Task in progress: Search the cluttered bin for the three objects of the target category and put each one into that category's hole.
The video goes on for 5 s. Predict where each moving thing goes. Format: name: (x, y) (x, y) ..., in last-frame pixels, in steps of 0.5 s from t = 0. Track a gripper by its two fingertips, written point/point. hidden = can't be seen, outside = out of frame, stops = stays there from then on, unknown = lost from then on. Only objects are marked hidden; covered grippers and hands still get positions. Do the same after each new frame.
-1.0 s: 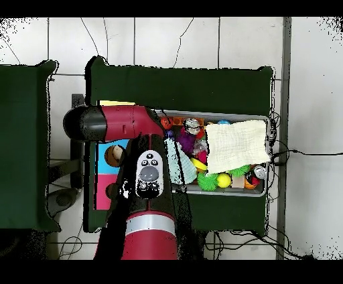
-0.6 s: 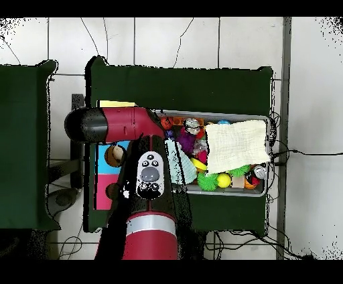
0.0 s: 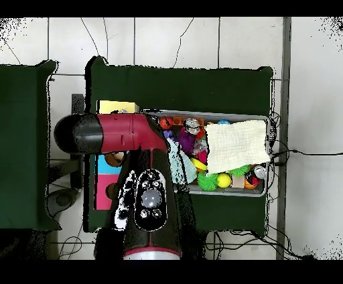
robot gripper: (110, 123)/(127, 123) (104, 126)/(123, 126) (101, 128)/(121, 128) (100, 128)/(120, 128) (99, 128)/(119, 128) (100, 129)/(120, 129) (105, 131)/(123, 131) (107, 133)/(124, 133) (109, 134)/(124, 134) stops

